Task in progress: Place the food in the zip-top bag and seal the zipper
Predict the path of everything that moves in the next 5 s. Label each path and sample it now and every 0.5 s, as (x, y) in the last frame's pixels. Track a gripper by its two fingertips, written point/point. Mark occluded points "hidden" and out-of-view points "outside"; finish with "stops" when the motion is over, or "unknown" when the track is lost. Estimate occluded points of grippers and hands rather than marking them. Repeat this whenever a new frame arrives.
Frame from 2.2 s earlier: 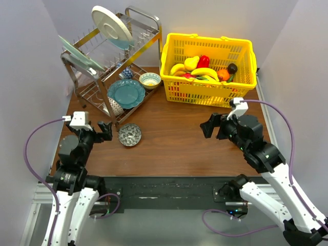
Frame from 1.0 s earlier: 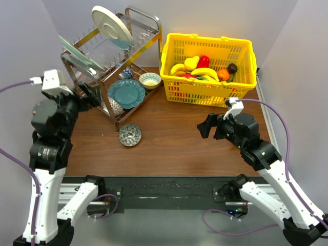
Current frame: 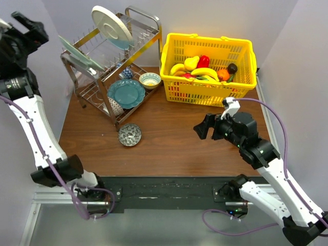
clear zip-top bag: (78, 82) (78, 82) (78, 82) (78, 82) (78, 82) (78, 83) (73, 70) (66, 46) (58, 21) (87, 8) (144, 25)
robot's left gripper: (20, 34)/(40, 23) (37, 53)/(48, 42) (55, 72)/(65, 60) (73, 85)/(83, 74) (80, 86)/(89, 76) (87, 83)/(87, 83) (84, 67)/(84, 67) (66, 38)/(66, 38) (52, 8)/(52, 8) outside (127, 22)/(127, 22)
robot's right gripper: (194, 127)/(211, 124) (194, 127)/(210, 125) (193, 128)/(209, 126) (191, 130)/(207, 128) (190, 130)/(205, 129) (190, 131)/(205, 129) stops

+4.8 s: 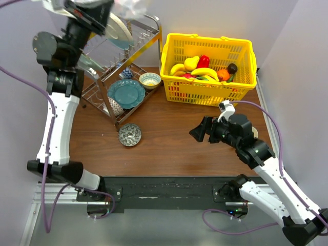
clear zip-top bag: (129, 4) (174, 69) (175, 106) (176, 141) (177, 145) (176, 147) (176, 151) (176, 151) (176, 150) (176, 149) (178, 145)
robot's left gripper: outside (165, 76)/(165, 76) (165, 121)/(165, 121) (163, 127)/(175, 138) (146, 124)/(161, 134) (126, 129)/(143, 135) (115, 128)/(133, 133) (115, 128)/(133, 133) (117, 129)/(136, 134) (116, 129)/(135, 134) (121, 129)/(139, 134)
robot's right gripper: (190, 132)/(205, 131) (205, 126)/(222, 128) (218, 125)/(236, 131) (216, 126)/(233, 131) (189, 137)/(203, 138) (160, 132)/(175, 131) (153, 128)/(169, 130) (158, 128)/(163, 129) (158, 128)/(172, 130) (152, 126)/(165, 128) (166, 129)/(166, 129)

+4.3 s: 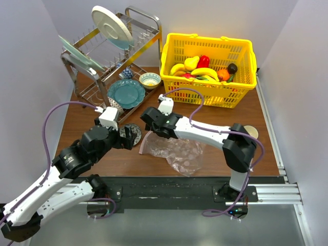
clear zip-top bag: (176, 151) (177, 146) (179, 142) (181, 138) (180, 135) (177, 132) (175, 129) (174, 127) (173, 126) (175, 127) (180, 128)
robot's left gripper: (117, 129)/(136, 134) (117, 129)/(135, 134) (133, 132)/(149, 138) (150, 134)/(162, 141) (162, 142)/(165, 145) (166, 144)/(168, 146) (167, 145)/(167, 145) (163, 146)/(163, 146) (164, 144)/(164, 144) (165, 141)/(165, 141) (162, 139)/(162, 139)
robot's right gripper: (151, 124)/(166, 127) (166, 132)/(166, 132) (169, 130)/(169, 130) (171, 133)/(171, 133) (170, 134)/(170, 134) (170, 134)/(170, 134) (168, 135)/(171, 134) (164, 139)/(175, 135) (160, 140)/(172, 135) (168, 134)/(181, 130) (178, 134)/(190, 131)

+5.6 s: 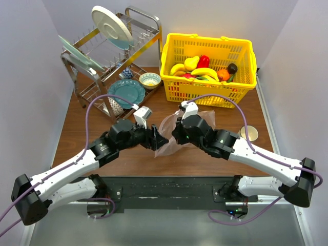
clear zip-top bag: (183, 130) (179, 129) (169, 121) (164, 116) (167, 125) (170, 124) (170, 124) (170, 126) (170, 128) (175, 131) (180, 125)
robot's left gripper: (158, 135)/(168, 140) (161, 131)/(164, 132) (154, 119)/(154, 119) (158, 134)/(158, 134) (168, 140)/(168, 140) (173, 138)/(173, 138) (174, 137)/(174, 137) (174, 135)/(174, 135) (162, 121)/(162, 121) (173, 134)/(173, 134) (182, 123)/(182, 123)
robot's right gripper: (173, 132)/(173, 132) (170, 133)/(171, 133) (165, 134)/(176, 131) (171, 138)/(179, 136) (175, 145)/(184, 144) (169, 144)/(182, 142) (178, 139)/(186, 139) (187, 137)/(187, 137) (170, 137)/(170, 137) (189, 145)/(190, 145) (187, 134)/(199, 133)

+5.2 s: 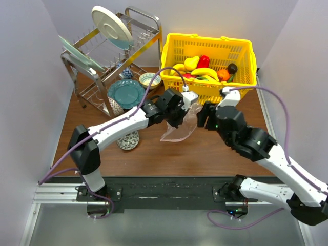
clear zip-top bag: (182, 122) (181, 123) (178, 122) (176, 121) (174, 119) stops
robot's left gripper: (181, 122)/(181, 122) (177, 123)/(177, 123) (174, 122)/(174, 122) (171, 120)/(171, 120) (169, 118)/(169, 118) stops
robot's right gripper: (198, 113)/(211, 114) (201, 84)/(216, 85) (205, 60)/(222, 64) (205, 67)/(221, 72) (207, 87)/(223, 88) (202, 91)/(213, 91) (200, 91)/(212, 92) (205, 85)/(213, 85) (208, 67)/(224, 67) (203, 87)/(219, 88) (202, 90)/(212, 91)

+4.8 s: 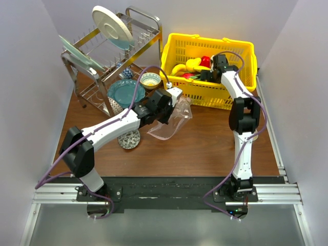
yellow banana: (208, 71) (212, 67) (219, 53) (222, 47) (220, 53) (216, 67) (214, 72) (213, 75) (212, 75) (207, 90) (181, 128)
robot's right gripper: (201, 90)/(215, 91) (203, 87)/(213, 88) (212, 56)/(224, 57) (212, 64)/(224, 65) (205, 58)/(222, 61) (209, 64)/(226, 67) (203, 84)/(218, 85) (203, 94)/(212, 95) (209, 69)/(220, 70) (204, 87)/(213, 88) (176, 129)/(182, 128)

